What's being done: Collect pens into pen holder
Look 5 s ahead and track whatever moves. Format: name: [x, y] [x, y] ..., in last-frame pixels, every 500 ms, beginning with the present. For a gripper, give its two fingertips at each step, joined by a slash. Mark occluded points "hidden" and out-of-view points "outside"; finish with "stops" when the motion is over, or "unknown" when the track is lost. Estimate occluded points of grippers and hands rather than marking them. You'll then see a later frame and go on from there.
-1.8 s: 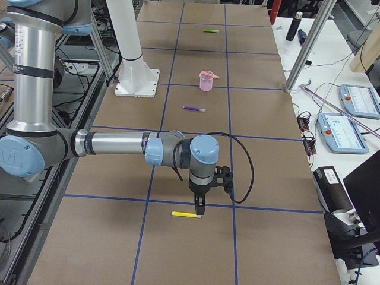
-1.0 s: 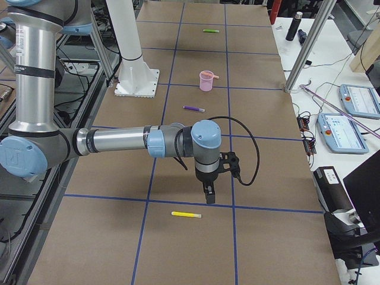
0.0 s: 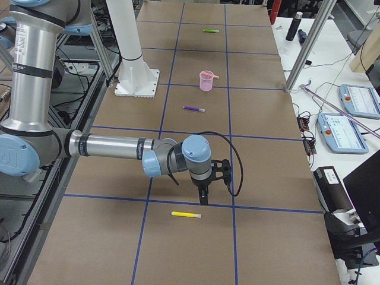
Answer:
yellow pen: [186, 214] [186, 214] [186, 214] [186, 214] [188, 211] [200, 186] [212, 162] [218, 132] [217, 94] [214, 71] [211, 70]
robot's left gripper: outside outside outside outside outside outside outside outside outside/[220, 1] stops
robot's right gripper: [204, 182]/[205, 202] [201, 201]/[199, 221] [197, 208]/[195, 224] [195, 210]/[194, 221] [195, 212]/[194, 216] [203, 199]/[204, 202] [223, 155]/[224, 158] [228, 111]/[230, 114] [222, 78]/[223, 80] [218, 64]/[219, 67] [214, 65]/[215, 67]

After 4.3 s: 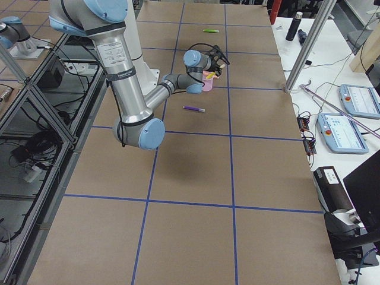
yellow pen: [216, 72] [212, 70] [210, 69] [208, 76] [207, 80] [207, 80] [207, 80] hidden hidden hidden hidden
robot's left gripper: outside/[220, 2] outside/[219, 3] outside/[219, 3] outside/[220, 3] [224, 5]/[219, 9] [219, 15]/[216, 19] [219, 22]/[216, 27] [219, 28]/[217, 32] [218, 31]/[217, 34] stops
robot's right gripper: [220, 67]/[221, 69] [216, 64]/[217, 66] [214, 66]/[215, 68] [211, 63]/[215, 72] [216, 63]/[221, 74] [225, 74]/[227, 87] [234, 88]/[238, 101] [235, 103]/[241, 117] stops

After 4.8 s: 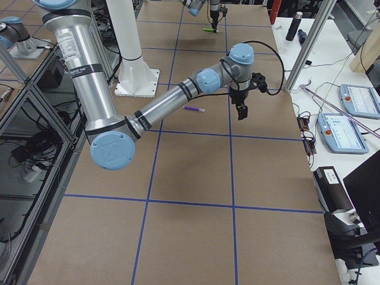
green pen: [211, 30] [217, 30] [223, 30] [223, 38] [218, 51] [214, 57] hidden hidden hidden hidden hidden
robot's left gripper: [217, 32]/[216, 34] [217, 33]/[217, 34] [226, 31]/[225, 32] [232, 37]/[230, 37] [223, 51]/[222, 51] [220, 58]/[218, 58] [219, 64]/[217, 64] [217, 66]/[211, 66] [220, 66]/[210, 67] [227, 46]/[219, 49] [231, 19]/[225, 22]
robot's right gripper: [234, 104]/[241, 119] [234, 105]/[241, 119] [234, 106]/[240, 121] [234, 106]/[240, 121] [234, 106]/[240, 121] [234, 106]/[241, 120] [234, 105]/[241, 120] [235, 105]/[241, 120] [235, 102]/[240, 117] [229, 94]/[231, 109] [220, 91]/[219, 104]

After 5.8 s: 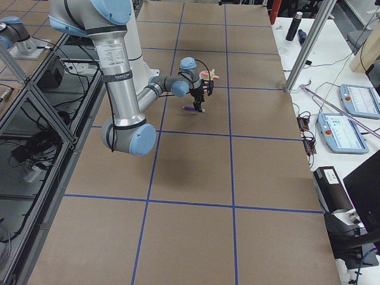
purple pen: [194, 109] [194, 109] [196, 105] [199, 101] [203, 94] [210, 81] [215, 72] [212, 75] [209, 79] [206, 81] [206, 81]
robot's left gripper: [228, 2]/[222, 7] [225, 1]/[220, 6] [224, 1]/[219, 5] [224, 1]/[219, 6] [224, 2]/[219, 6] [224, 2]/[219, 7] [224, 3]/[219, 8] [224, 4]/[219, 8] [224, 4]/[219, 9] [221, 16]/[216, 20] [217, 34]/[212, 37]
robot's right gripper: [204, 102]/[201, 111] [199, 107]/[197, 115] [197, 108]/[196, 112] [198, 107]/[197, 109] [207, 94]/[207, 96] [219, 77]/[218, 79] [219, 71]/[218, 74] [215, 72]/[214, 74] [214, 66]/[211, 77] [218, 70]/[214, 80] [228, 79]/[225, 90]

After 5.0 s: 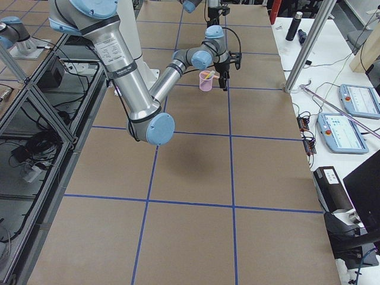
orange pen: [210, 75] hidden hidden hidden [210, 75] [210, 75] [210, 75] [211, 73] [213, 71] [214, 69] [214, 65]
robot's left gripper: [217, 33]/[211, 37] [219, 52]/[215, 56] [218, 65]/[214, 70] [218, 70]/[214, 73] [215, 74]/[212, 77] [215, 76]/[212, 78] [214, 76]/[212, 78] [214, 77]/[213, 78] [214, 77]/[214, 78] [218, 69]/[217, 70] [218, 65]/[217, 65]
robot's right gripper: [227, 78]/[225, 90] [234, 89]/[234, 102] [236, 103]/[239, 118] [236, 113]/[240, 129] [235, 122]/[239, 138] stops

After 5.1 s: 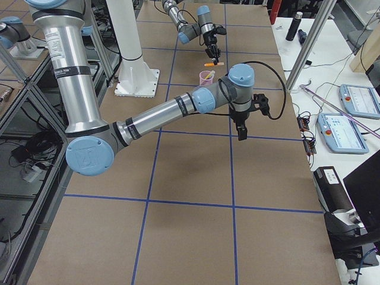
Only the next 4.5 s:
orange pen: [214, 64] [213, 66] [211, 68] [208, 76] [206, 80] stops
robot's left gripper: [218, 65]/[217, 66] [217, 67]/[216, 67] [215, 69]/[213, 69] [214, 70]/[212, 70] [215, 70]/[211, 70] [220, 69]/[213, 68] [232, 59]/[225, 59] [239, 36]/[232, 37] [240, 17]/[234, 20] [241, 0]/[236, 4]
robot's right gripper: [236, 123]/[241, 139] [236, 123]/[241, 139] [236, 123]/[241, 140] [237, 123]/[241, 140] [237, 123]/[241, 139] [238, 129]/[243, 146] [235, 159]/[240, 178] [212, 190]/[213, 212] [203, 199]/[204, 221] [202, 201]/[201, 223]

